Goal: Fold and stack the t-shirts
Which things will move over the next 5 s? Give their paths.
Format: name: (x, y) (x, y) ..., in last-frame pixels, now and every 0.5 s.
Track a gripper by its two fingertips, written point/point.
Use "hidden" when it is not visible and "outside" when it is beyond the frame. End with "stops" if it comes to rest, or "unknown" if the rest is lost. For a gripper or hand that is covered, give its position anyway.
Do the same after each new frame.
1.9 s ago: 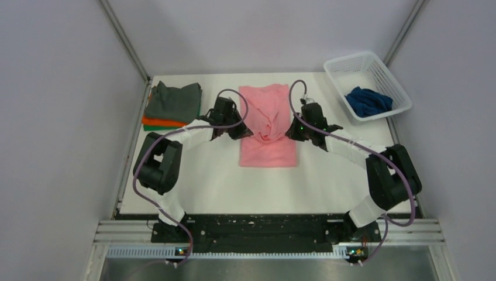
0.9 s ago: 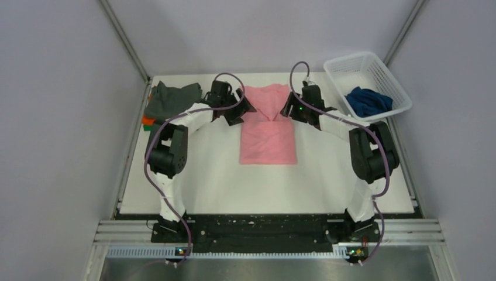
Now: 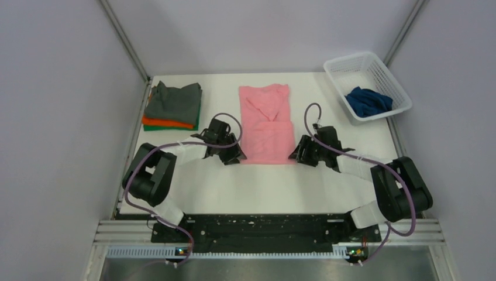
pink t-shirt: (267, 125) (267, 128) (268, 165) (267, 154) (265, 148) (266, 142) (266, 139) (266, 139) (268, 139) (237, 124) (201, 105)
robot's left gripper: (239, 162)/(246, 158) (246, 162)/(246, 162) (239, 200)/(239, 200) (240, 168)/(240, 168) (238, 132)/(238, 132) (245, 119)/(245, 119) (237, 118)/(254, 109) (235, 137)/(250, 133) (252, 135)/(252, 135) (221, 118)/(221, 118) (187, 89)/(187, 89)
robot's right gripper: (290, 157)/(298, 160) (291, 163)/(292, 163) (296, 206)/(297, 206) (294, 173)/(294, 173) (293, 139)/(294, 139) (293, 129)/(293, 130) (294, 112)/(310, 119) (311, 130)/(330, 135) (321, 133)/(343, 136) stops

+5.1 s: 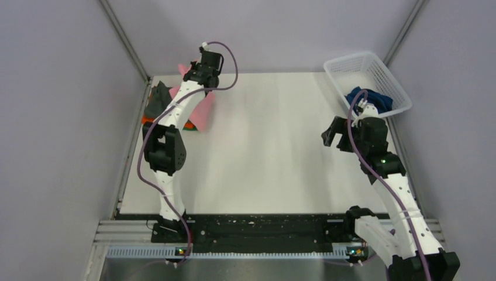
pink t-shirt: (192, 99) (187, 88) (184, 99) (179, 101) (174, 100) stops
robot's left gripper: (186, 85)/(186, 85) (178, 75)/(178, 75) (164, 91)/(164, 91) (158, 97)/(158, 97) (146, 100)/(156, 99) (138, 97)/(158, 90) (156, 85)/(176, 79) (156, 92)/(173, 85) (157, 93)/(171, 83) (172, 66)/(188, 58) (192, 85)/(207, 77)

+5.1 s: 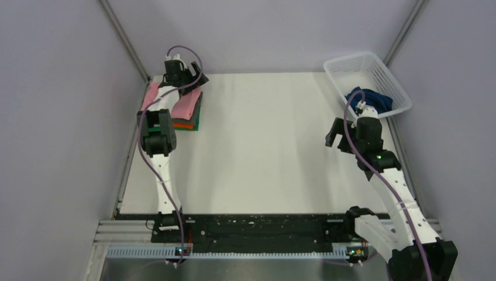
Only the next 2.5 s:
robot's left gripper: (194, 88)/(208, 80) (196, 88)/(211, 81) (188, 91)/(206, 83) (190, 110)/(207, 102) (193, 119)/(208, 110) (168, 97)/(187, 88)

